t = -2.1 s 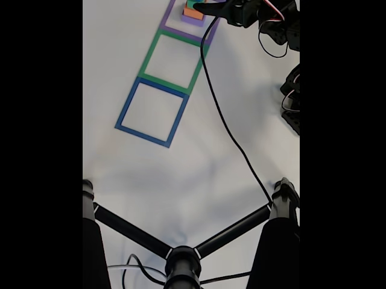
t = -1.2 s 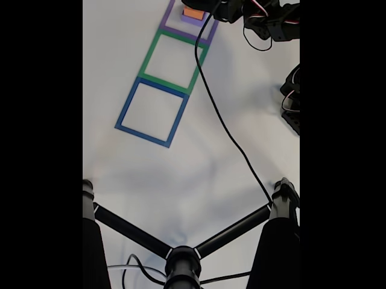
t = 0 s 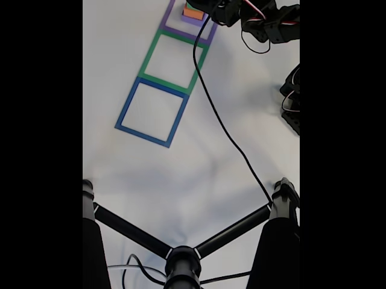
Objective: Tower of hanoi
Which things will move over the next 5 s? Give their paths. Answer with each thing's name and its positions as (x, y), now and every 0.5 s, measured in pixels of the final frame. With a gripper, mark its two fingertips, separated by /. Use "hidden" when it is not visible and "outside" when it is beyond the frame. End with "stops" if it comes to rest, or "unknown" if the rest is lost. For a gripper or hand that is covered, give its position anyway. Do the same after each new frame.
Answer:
small blue cube: hidden hidden hidden hidden hidden hidden (206, 21) (184, 34) (178, 39) (185, 50) (182, 57)
black robot gripper: (186, 0)/(195, 0) (190, 0)/(197, 0) (193, 0)/(198, 0) outside outside outside (201, 28)/(209, 14) (179, 42)/(187, 28) (173, 46)/(180, 33) (180, 57)/(187, 44) (176, 66)/(184, 51)

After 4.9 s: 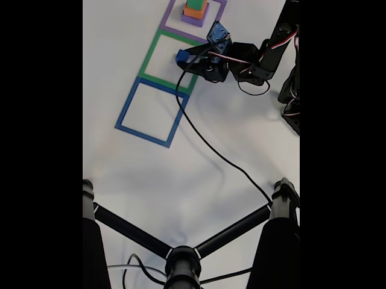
black robot gripper: (177, 63)/(184, 51) (173, 76)/(185, 51) (166, 34)/(175, 20) (210, 0)/(219, 0) (228, 3)/(236, 0) (204, 7)/(214, 0) (195, 8)/(207, 0) (186, 9)/(199, 0) (179, 9)/(194, 0) (181, 6)/(195, 0) (186, 4)/(197, 0)

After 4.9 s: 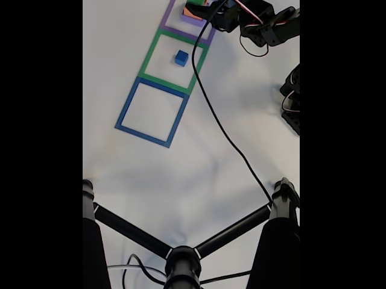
green block: (195, 2) (195, 0) hidden hidden (191, 7) (174, 52) (161, 86) (154, 101) (159, 109) stops
black robot gripper: (185, 5)/(197, 0) (189, 3)/(198, 0) (185, 0)/(195, 0) outside (188, 15)/(200, 0) (174, 61)/(181, 42) (162, 95)/(165, 74) (155, 110)/(157, 91) (161, 118)/(162, 99) (162, 129)/(162, 100) (149, 125)/(147, 85)

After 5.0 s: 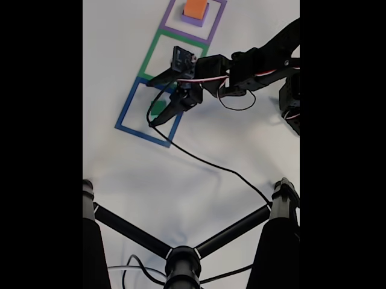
small blue cube: hidden (182, 58) (182, 58) (182, 58) (182, 58) (182, 58) (182, 58) (182, 58) (182, 58) (176, 47) (182, 51)
black robot gripper: (149, 125)/(147, 85) (161, 79)/(166, 57) (222, 37)/(229, 23) (211, 52)/(224, 30) (199, 59)/(211, 37) (186, 66)/(198, 44) (180, 67)/(189, 48) (176, 65)/(184, 50) (176, 64)/(183, 51) (171, 54)/(178, 39) (177, 58)/(182, 42)

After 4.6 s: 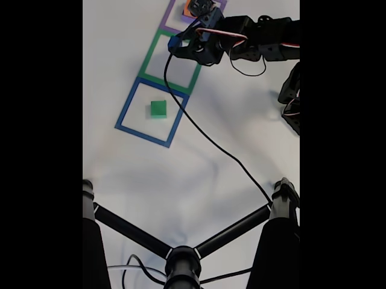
small blue cube: (175, 44) (183, 52) (192, 60) (181, 77) (164, 97) (160, 102) (158, 104) stops
black robot gripper: (170, 51)/(177, 36) (178, 60)/(183, 44) (187, 69)/(190, 52) (176, 86)/(178, 69) (160, 104)/(162, 88) (157, 109)/(158, 94) (157, 105)/(157, 90) (159, 90)/(160, 75) (161, 76)/(163, 61) (168, 63)/(174, 46) (184, 52)/(198, 31)

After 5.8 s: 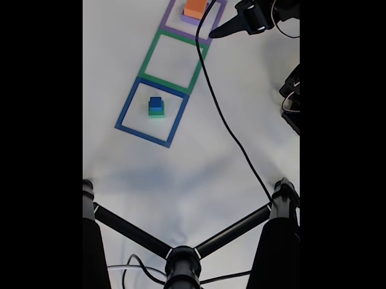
black robot gripper: (209, 36)/(236, 6) (195, 31)/(218, 0) (194, 27)/(213, 0) (188, 27)/(206, 0) (181, 25)/(199, 0) (177, 22)/(196, 0) (179, 18)/(196, 0) (183, 12)/(197, 0) (181, 6)/(194, 0) (176, 0)/(191, 0) outside

